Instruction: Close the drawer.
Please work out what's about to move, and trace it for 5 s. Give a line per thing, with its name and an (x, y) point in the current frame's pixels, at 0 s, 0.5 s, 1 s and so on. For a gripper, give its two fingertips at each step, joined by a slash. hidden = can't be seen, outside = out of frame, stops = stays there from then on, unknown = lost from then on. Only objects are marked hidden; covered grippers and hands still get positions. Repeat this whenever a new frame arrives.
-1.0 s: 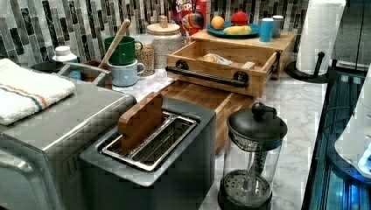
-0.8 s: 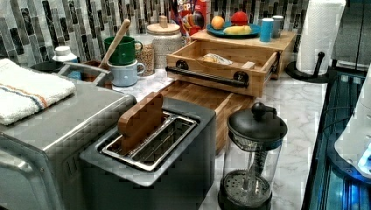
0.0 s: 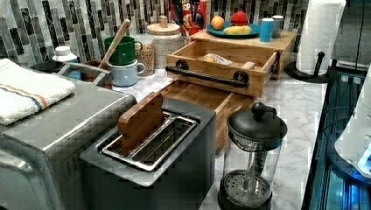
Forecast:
wooden drawer with black handle: (221, 67) (221, 67) (221, 67) (221, 67) (221, 67) (222, 67) (223, 66) (226, 64) (231, 59) (235, 56) (237, 55)
black robot gripper: (180, 26)/(182, 24) (175, 38)/(178, 36) (187, 57)/(191, 55) (188, 72)/(191, 70) (190, 86)/(192, 85) (196, 93)/(199, 91) (206, 92)/(209, 90) (210, 87)/(212, 86) (216, 79)/(219, 78) (221, 74)/(223, 73) (221, 73)/(223, 72)

